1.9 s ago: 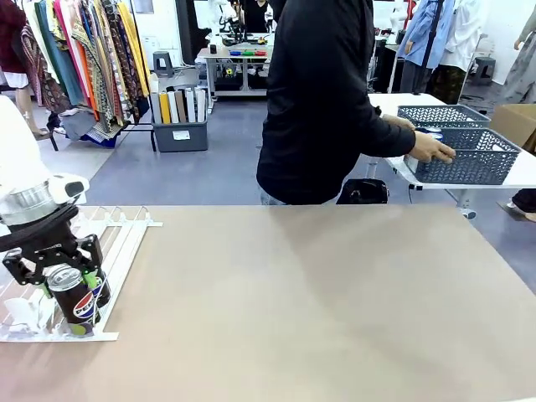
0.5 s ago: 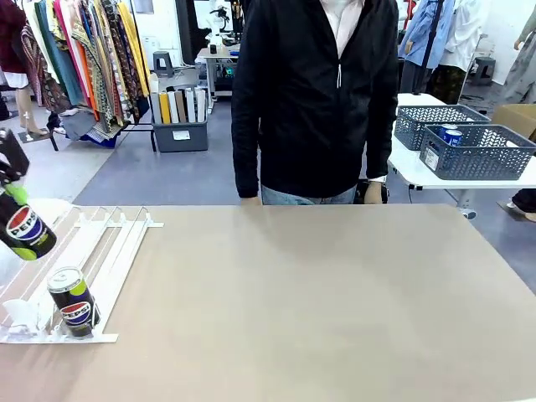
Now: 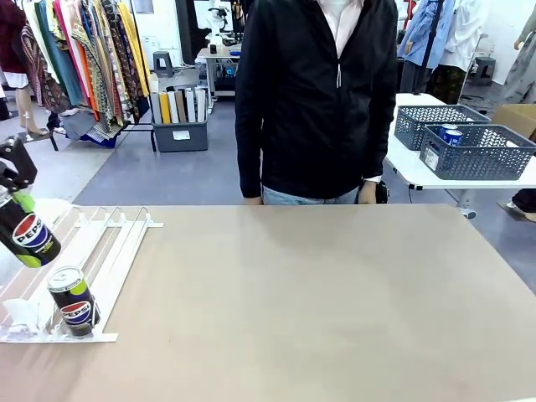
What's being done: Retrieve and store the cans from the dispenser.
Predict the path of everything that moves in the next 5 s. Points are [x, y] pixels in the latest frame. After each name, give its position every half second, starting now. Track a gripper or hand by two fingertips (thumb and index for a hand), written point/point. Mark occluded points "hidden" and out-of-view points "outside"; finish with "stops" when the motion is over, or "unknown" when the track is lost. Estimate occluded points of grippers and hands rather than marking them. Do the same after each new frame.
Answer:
black Pepsi can: [26, 232] [75, 207] [255, 215] [259, 247] [261, 257] [260, 262] stops
gray perforated basket: [441, 126] [441, 126] [441, 126] [441, 126] [438, 104] [494, 85] [465, 205] [453, 225] [441, 246] [436, 254] [436, 254]
human hand on the left: [262, 214]/[255, 225] [260, 215]/[254, 226] outside [416, 116]/[427, 125] [412, 100]/[421, 111] [446, 96]/[452, 108] [389, 159]/[394, 186] [343, 176]/[343, 196] [297, 193]/[292, 205] [276, 205]/[269, 214] [272, 213]/[265, 223]
human hand on the right: [360, 205]/[367, 214] [354, 203]/[362, 211] [353, 193]/[358, 199] [388, 131]/[395, 134] [391, 92]/[399, 90] [432, 82]/[445, 77] [446, 159]/[465, 155] [410, 176]/[423, 177] [373, 193]/[381, 199] [361, 202]/[367, 210] [364, 204]/[370, 214]
robot's left gripper: [30, 209]/outside [97, 192]/[61, 196] [268, 210]/[242, 205] [277, 261]/[253, 251] [276, 255]/[252, 246] [284, 254]/[249, 241] [282, 233]/[244, 225] [197, 172]/[159, 185] [3, 169]/outside outside outside

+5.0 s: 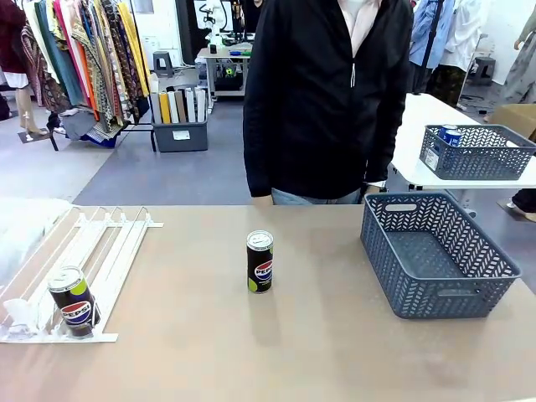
black Pepsi can: [260, 262] [260, 262] [260, 262] [325, 223] [388, 216] [425, 225] stops
black Pepsi can: [75, 302] [75, 302] [75, 302] [75, 302] [75, 302] [75, 302] [75, 302] [75, 302] [74, 300] [65, 282] [38, 228]
human hand on the left: [272, 213]/[265, 223] [276, 203]/[268, 212] [274, 213]/[253, 226] [334, 187]/[323, 206] [394, 193]/[402, 204] [419, 205]/[440, 201] [293, 183]/[293, 188] [231, 209]/[224, 218] outside outside outside
human hand on the right: [364, 204]/[370, 214] [362, 203]/[368, 214] [345, 207]/[352, 216] outside outside [348, 202]/[353, 211] [347, 205]/[353, 215] [329, 208]/[336, 217] [324, 212]/[331, 222] [323, 213]/[330, 223] [326, 209]/[332, 220]
robot's left gripper: outside outside [61, 204]/[16, 221] [76, 223]/[26, 227] [83, 231]/[35, 234] [88, 283]/[41, 284] [97, 291]/[52, 292] [96, 290]/[53, 291] [88, 292]/[58, 293] [82, 278]/[51, 279] [45, 207]/[7, 207]

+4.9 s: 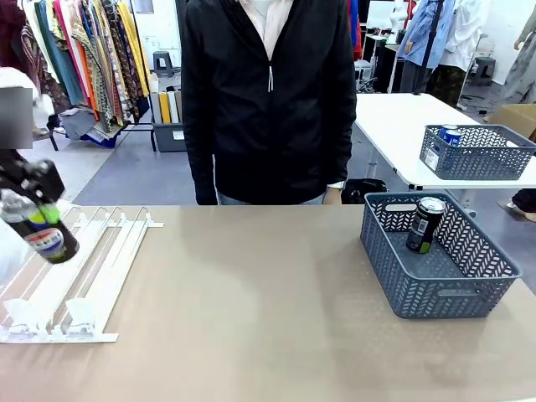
black Pepsi can: [39, 229] [33, 223] [86, 209] [195, 223] [250, 246] [255, 255] [255, 257] [255, 257] [257, 257] [320, 218] [385, 202]
human hand on the left: outside outside [242, 218]/[235, 229] outside outside outside outside outside [268, 203]/[263, 218] [327, 188]/[326, 209] [393, 175]/[391, 193]
human hand on the right: [323, 209]/[330, 219] [335, 210]/[341, 220] [341, 212]/[347, 222] [344, 212]/[350, 222] [344, 211]/[349, 221] [342, 211]/[347, 221] [341, 211]/[347, 221] [341, 211]/[347, 221] [342, 209]/[348, 219] [346, 206]/[353, 215] [350, 203]/[356, 212]
robot's left gripper: [53, 218]/[17, 219] [38, 205]/outside [65, 200]/[30, 203] [237, 221]/[212, 215] [262, 249]/[241, 239] [268, 247]/[245, 237] [273, 244]/[241, 230] [263, 214]/[228, 205] [124, 178]/[97, 202] [5, 182]/[14, 224] [19, 183]/[20, 223]

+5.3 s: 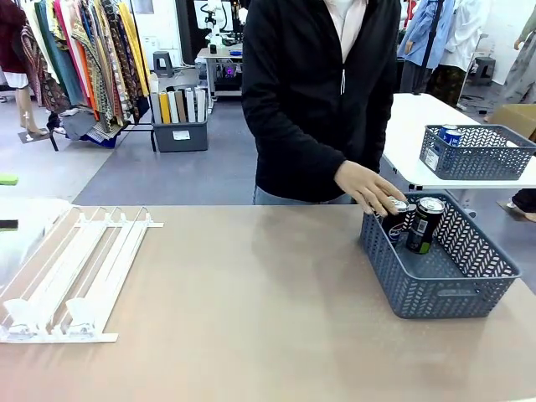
black Pepsi can: [425, 225] [425, 225] [425, 225] [425, 225] [424, 225] [404, 206] [401, 152] [420, 83] [410, 117] [420, 122] [420, 122]
black Pepsi can: [393, 224] [392, 224] [392, 224] [392, 224] [392, 224] [376, 208] [387, 156] [422, 89] [411, 122] [424, 127] [424, 127]
gray perforated basket: [436, 254] [436, 254] [436, 254] [436, 254] [436, 254] [418, 234] [423, 171] [451, 89] [428, 122] [441, 126] [441, 126]
human hand on the left: [405, 200]/[397, 213] [304, 189]/[300, 199] [264, 208]/[259, 218] [293, 206]/[289, 216] [353, 195]/[352, 217] [357, 185]/[359, 217] [377, 140]/[385, 163] [428, 82]/[440, 93] [411, 118]/[417, 129] [398, 136]/[392, 147] [289, 194]/[282, 207]
human hand on the right: [352, 202]/[358, 211] [363, 205]/[369, 215] [370, 207]/[376, 217] [384, 198]/[394, 207] [416, 192]/[428, 197] [410, 179]/[417, 182] [395, 134]/[403, 133] [394, 79]/[404, 72] outside [379, 118]/[391, 113] [352, 184]/[359, 189]

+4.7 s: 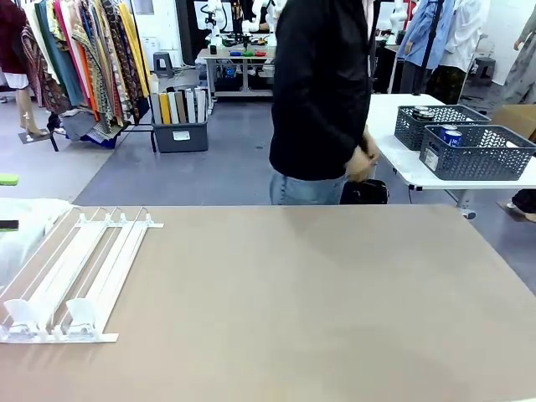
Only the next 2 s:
human hand on the left: [370, 163]/[363, 178] [234, 214]/[227, 225] outside outside [216, 219]/[209, 229]
human hand on the right: [368, 157]/[375, 163] [341, 202]/[348, 207] [333, 209]/[340, 217] [327, 215]/[334, 224] [326, 214]/[332, 224]

